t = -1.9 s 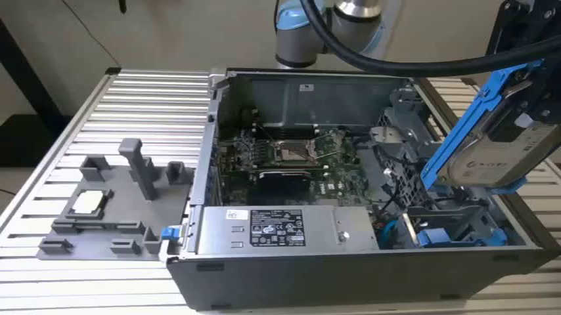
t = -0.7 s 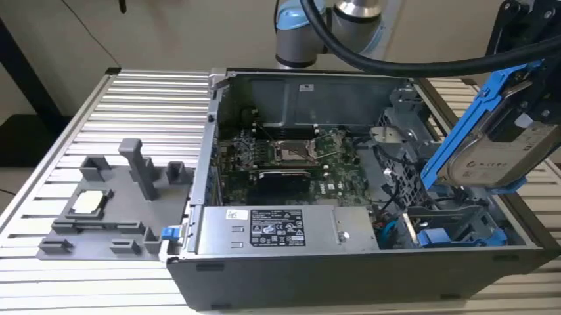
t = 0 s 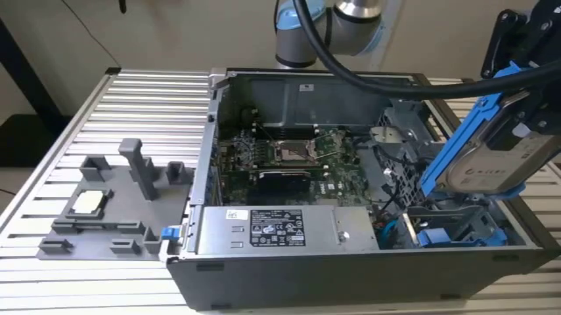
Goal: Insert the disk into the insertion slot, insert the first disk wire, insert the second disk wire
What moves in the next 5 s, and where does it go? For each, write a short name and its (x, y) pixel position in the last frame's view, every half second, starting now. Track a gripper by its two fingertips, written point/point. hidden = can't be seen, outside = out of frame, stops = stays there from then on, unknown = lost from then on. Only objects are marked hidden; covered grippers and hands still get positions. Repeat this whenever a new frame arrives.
hard disk in blue caddy: (500, 144) (496, 149) (494, 154) (491, 158) (488, 161) (486, 165) (483, 169) (481, 172) (479, 175) (478, 178) (476, 180)
gripper: (484, 130)/(497, 146) (479, 137)/(492, 153) (476, 141)/(489, 156) (473, 145)/(486, 161) (471, 148)/(483, 164) (468, 153)/(480, 168) (466, 157)/(478, 173) (464, 162)/(476, 178) (462, 166)/(474, 181) (462, 169)/(473, 184) (460, 172)/(471, 188)

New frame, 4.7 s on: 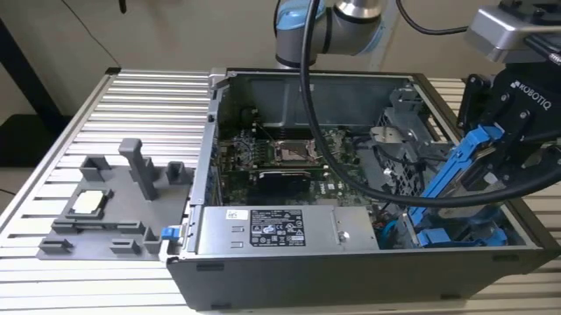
hard disk in blue caddy: (477, 179) (475, 181) (474, 184) (472, 186) (470, 188) (469, 190) (468, 191) (454, 212) (437, 238) stops
gripper: (461, 170)/(473, 186) (459, 173)/(470, 189) (457, 177)/(468, 192) (454, 180)/(465, 195) (453, 181)/(463, 196) (451, 184)/(461, 198) (449, 185)/(459, 200) (449, 185)/(459, 201) (448, 183)/(462, 203) (455, 174)/(469, 193) (457, 170)/(472, 189)

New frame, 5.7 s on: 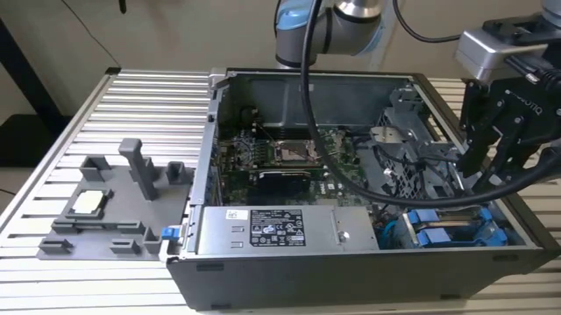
gripper: (465, 168)/(480, 188) (472, 167)/(488, 187) (470, 163)/(485, 181) (467, 159)/(482, 177) (466, 159)/(482, 176) (463, 160)/(479, 178) (463, 160)/(478, 178) (463, 160)/(478, 178) (467, 165)/(474, 173) stops

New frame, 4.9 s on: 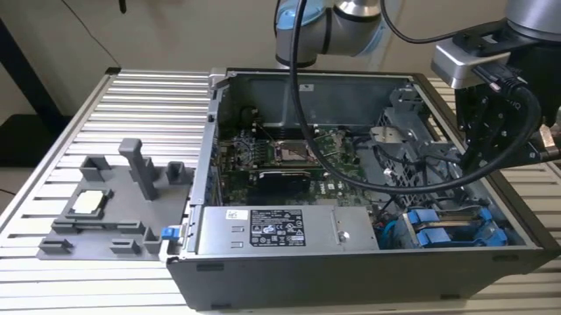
gripper: (468, 167)/(473, 172) (468, 167)/(473, 172) (467, 168)/(471, 174) (467, 171)/(472, 177) (469, 174)/(473, 180) (469, 177)/(474, 183) (469, 179)/(474, 185) (468, 180)/(472, 185) stops

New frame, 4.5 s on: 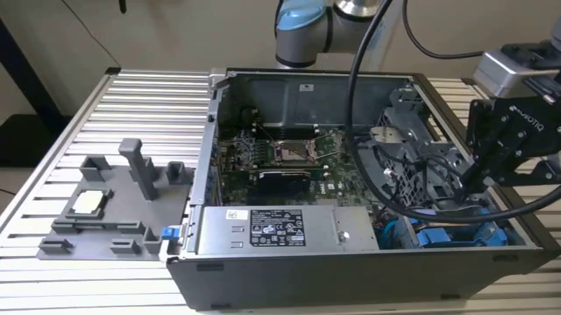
gripper: (468, 182)/(472, 188) (468, 184)/(472, 189) (467, 184)/(472, 190) (469, 185)/(473, 191) (468, 187)/(472, 193) (466, 189)/(470, 195) (465, 191)/(470, 197) (467, 193)/(471, 199) stops

